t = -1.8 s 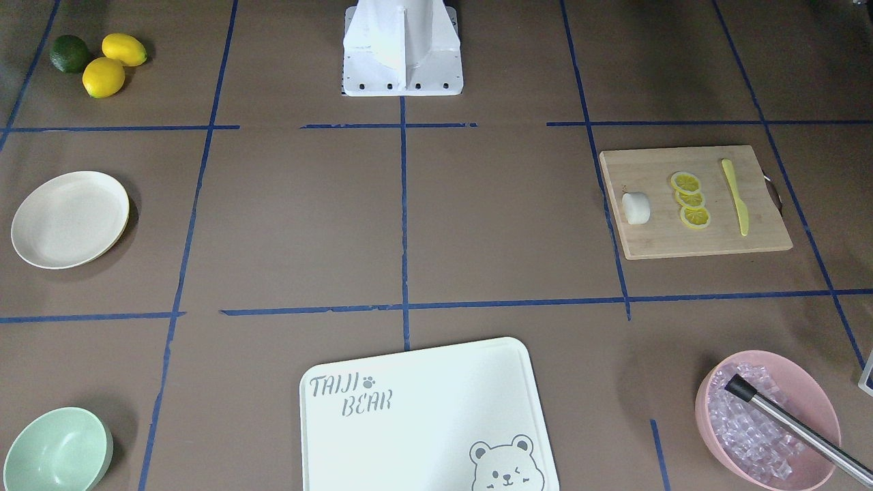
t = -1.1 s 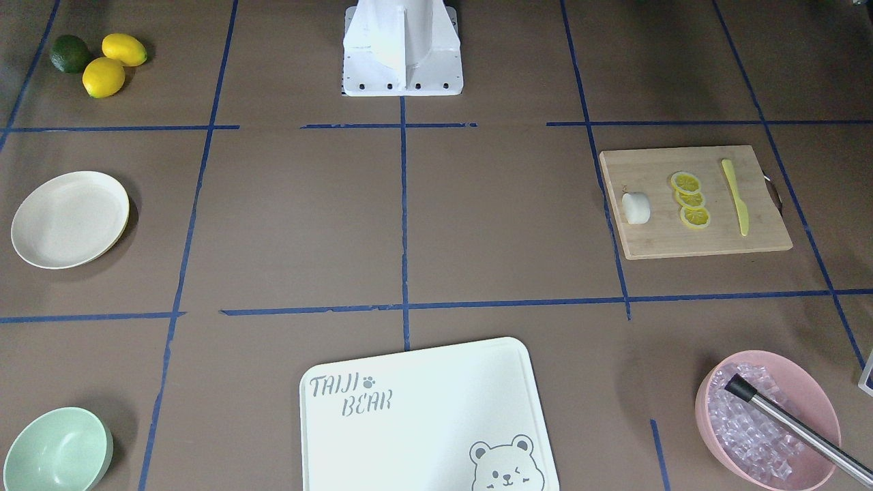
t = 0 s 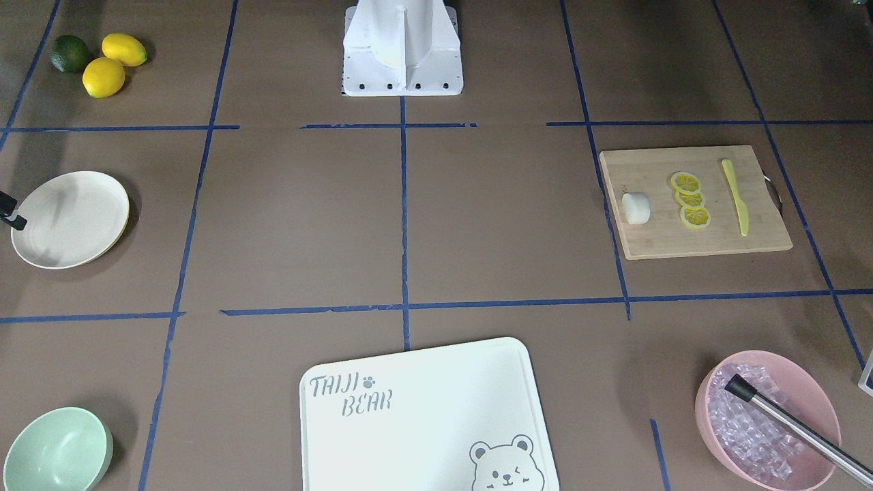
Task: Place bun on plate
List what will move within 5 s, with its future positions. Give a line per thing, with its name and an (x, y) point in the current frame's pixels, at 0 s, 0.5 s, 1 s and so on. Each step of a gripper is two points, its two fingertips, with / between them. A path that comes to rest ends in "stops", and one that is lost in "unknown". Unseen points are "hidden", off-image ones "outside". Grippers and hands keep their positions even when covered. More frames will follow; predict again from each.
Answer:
round white plate: (70, 220) (70, 220) (103, 234) (158, 258) (234, 268) (345, 257) (414, 249) stops
robot's left gripper: outside outside outside outside outside outside outside outside outside/(853, 134) outside/(856, 147) outside/(852, 179)
robot's right gripper: (18, 225)/outside (32, 223)/outside (26, 226)/(21, 226) (61, 250)/(59, 250) (182, 273)/(180, 273) (317, 257)/(315, 257) (364, 235)/(361, 235) (347, 242)/(314, 239) (204, 285)/(144, 284) outside outside

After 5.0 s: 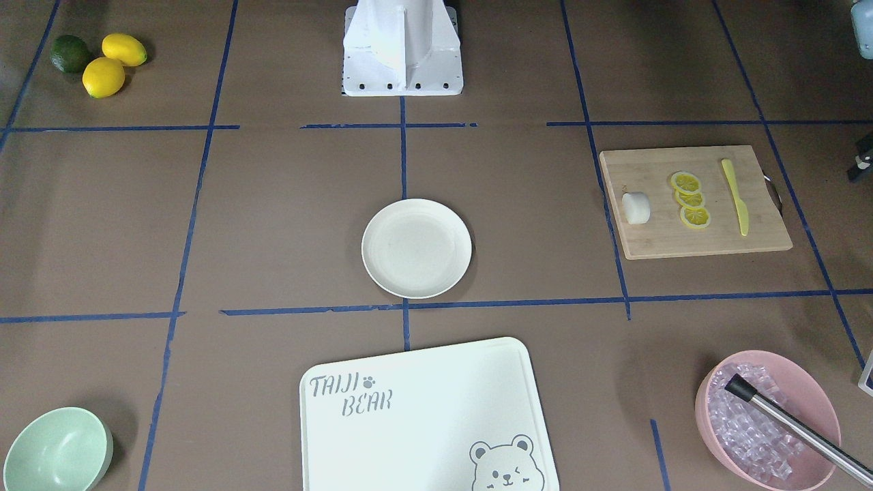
small white bun: (636, 207) (636, 207) (636, 207) (636, 208) (638, 210) (617, 209) (592, 207) (503, 223) (424, 237) (413, 243) (401, 249)
robot's left gripper: outside/(852, 179) (764, 203)/(713, 188) (676, 200)/(630, 195) (664, 201)/(620, 199) (656, 204)/(619, 203) (636, 203)/(627, 202) (597, 199)/(592, 199) (501, 201)/(495, 201) (412, 234)/(407, 236) (409, 238)/(385, 244) (420, 229)/(374, 239)

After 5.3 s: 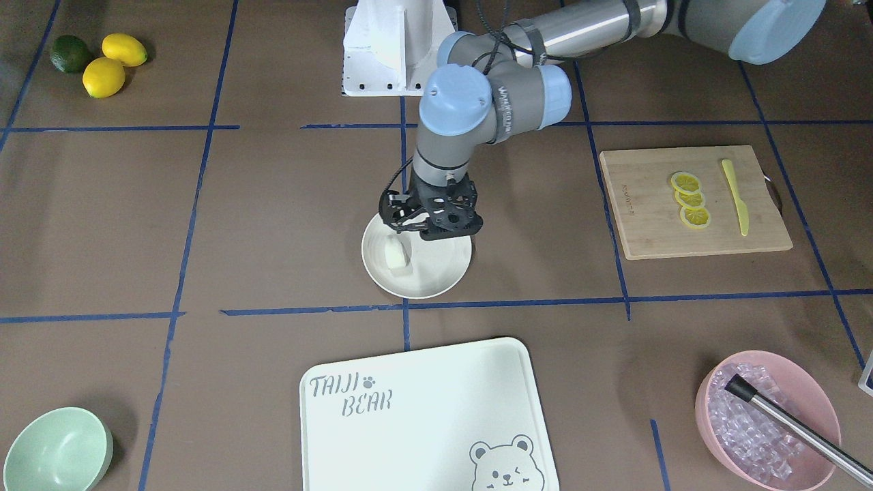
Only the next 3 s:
robot's left gripper: (449, 222)/(400, 227) (616, 238)/(566, 225) (818, 237)/(766, 221) outside outside stops

